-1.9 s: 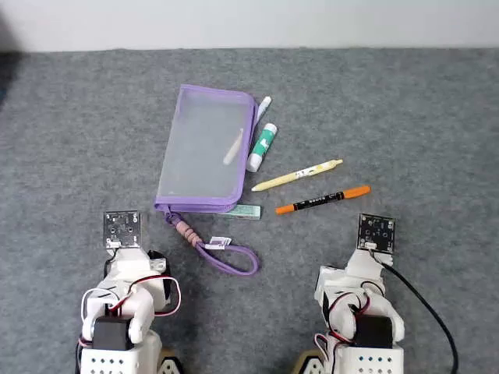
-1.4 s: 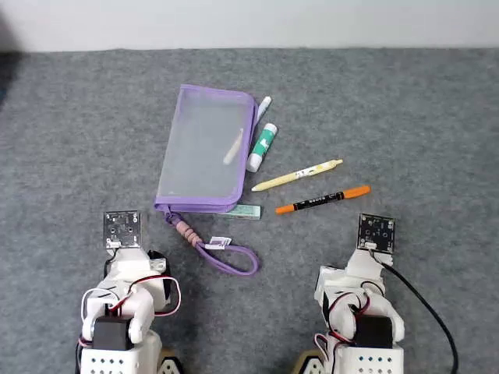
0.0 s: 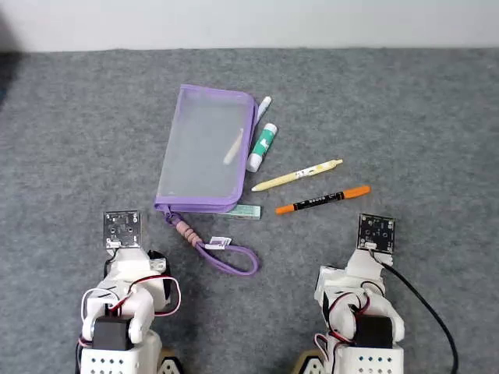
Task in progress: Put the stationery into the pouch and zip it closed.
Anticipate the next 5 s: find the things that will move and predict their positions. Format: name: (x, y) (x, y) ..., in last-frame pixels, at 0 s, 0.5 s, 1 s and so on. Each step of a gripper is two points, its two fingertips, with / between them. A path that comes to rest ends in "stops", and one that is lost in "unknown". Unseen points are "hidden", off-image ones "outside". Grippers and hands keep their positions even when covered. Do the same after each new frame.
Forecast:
right gripper: (329, 269)/(334, 270) (329, 269)/(334, 270) (329, 269)/(334, 270) (315, 257)/(321, 256) (308, 244)/(314, 242) (292, 230)/(298, 228) (266, 224)/(274, 219) (233, 230)/(245, 220) (199, 236)/(216, 221) (180, 239)/(198, 223) (184, 235)/(196, 225)

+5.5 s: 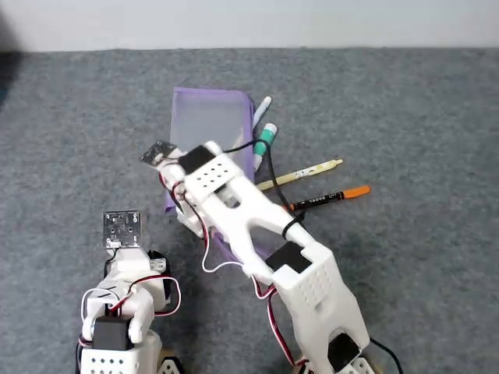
purple mesh zipper pouch: (211, 149) (212, 146) (213, 143) (207, 147) (202, 152) (200, 152) (202, 149) (203, 145) stops
left gripper: (146, 255)/(151, 253) (146, 255)/(151, 253) (146, 255)/(151, 253) (134, 236)/(148, 233) (122, 217)/(145, 213) (120, 201)/(146, 195) (126, 186)/(151, 178) (129, 180)/(153, 172) (131, 175)/(154, 171) (133, 180)/(157, 180) (135, 188)/(158, 190)
right gripper: (188, 232)/(195, 227) (189, 217)/(196, 211) (191, 201)/(198, 195) (186, 205)/(193, 199) (181, 209)/(188, 203) (180, 209)/(187, 203) (181, 206)/(188, 200) stops

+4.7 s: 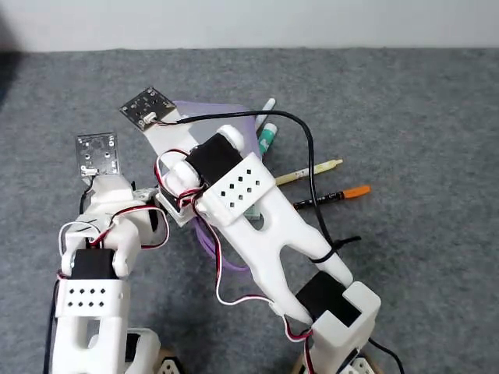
purple mesh zipper pouch: (206, 144) (206, 146) (206, 146) (195, 147) (196, 166) (200, 180) (206, 184) (202, 184) (188, 195) (167, 208) (144, 212)
left gripper: (133, 182)/(158, 184) (136, 192)/(158, 193) (133, 171)/(157, 171) (136, 175)/(143, 175) (133, 185)/(138, 185) (131, 197)/(137, 197) (132, 201)/(160, 198) (138, 202)/(158, 200) (134, 206)/(141, 206) (114, 213)/(121, 212) (89, 218)/(95, 217)
right gripper: (182, 205)/(189, 199) (182, 205)/(189, 199) (182, 203)/(189, 197) (201, 187)/(209, 181) (260, 202)/(267, 196) (284, 212)/(291, 204) (294, 211)/(301, 204) (294, 212)/(301, 204) (292, 216)/(302, 209) (291, 220)/(306, 213) (273, 217)/(290, 205)

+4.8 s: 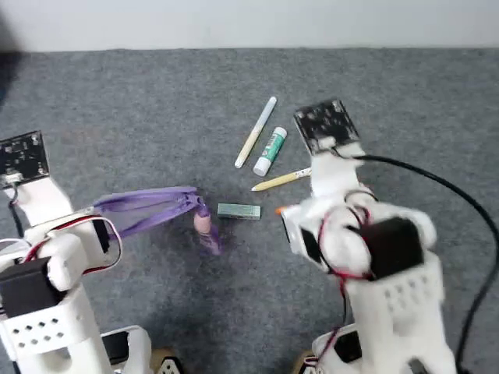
purple mesh zipper pouch: (145, 210) (144, 214) (143, 214) (143, 214) (143, 214) (151, 213) (154, 210) (156, 206) (158, 202) stops
mint green eraser: (239, 211) (239, 211) hidden hidden (249, 217) (269, 207) (284, 216) (230, 201) (176, 185) (134, 176) (149, 187)
left gripper: (89, 217)/(95, 216) (89, 220)/(95, 218) (89, 221)/(95, 219) (89, 221)/(95, 219) (89, 221)/(95, 219) (99, 220)/(105, 218) (102, 216)/(108, 214) (103, 206)/(109, 205) (104, 197)/(111, 195) (105, 189)/(111, 188) (105, 189)/(111, 188)
right gripper: (286, 221)/(303, 210) (253, 211)/(270, 197) (227, 221)/(246, 203) (233, 221)/(246, 204) (236, 225)/(249, 210) (258, 211)/(271, 199) (277, 224)/(292, 212) (222, 208)/(238, 195) (168, 193)/(184, 179) (127, 183)/(143, 167) (138, 189)/(157, 171)

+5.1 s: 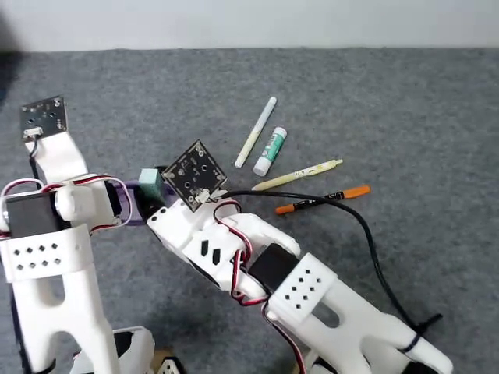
mint green eraser: (153, 189) (157, 189) (148, 186) (138, 180) (145, 185) (150, 187) (150, 189) (148, 195) (149, 201) (157, 196) (157, 196)
right gripper: (140, 190)/(161, 171) (141, 193)/(169, 174) (135, 191)/(153, 168) (127, 186)/(136, 161) (132, 192)/(151, 163) (145, 200)/(175, 165) (160, 210)/(166, 204) (153, 214)/(159, 208) (193, 212)/(199, 205) (266, 214)/(272, 206) (298, 221)/(305, 205)

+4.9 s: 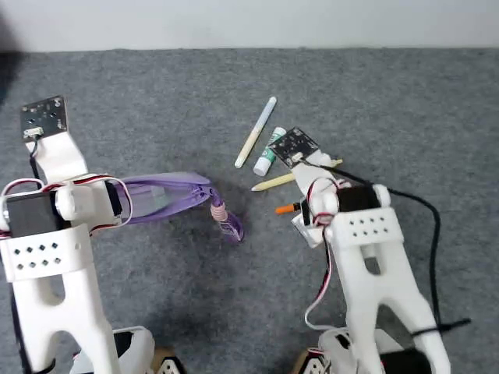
orange and black marker: (323, 200) (324, 199) (318, 226) (285, 219) (246, 204) (206, 189) (151, 165) (144, 169) (154, 190) (157, 199) (157, 200)
right gripper: (300, 221)/(306, 206) (289, 221)/(299, 201) (289, 219)/(296, 210) (261, 208)/(269, 200) (225, 194)/(237, 185) (189, 181)/(204, 170) (131, 148)/(147, 136) (126, 156)/(141, 146) (146, 188)/(157, 174) (159, 207)/(169, 193) (165, 217)/(173, 209)

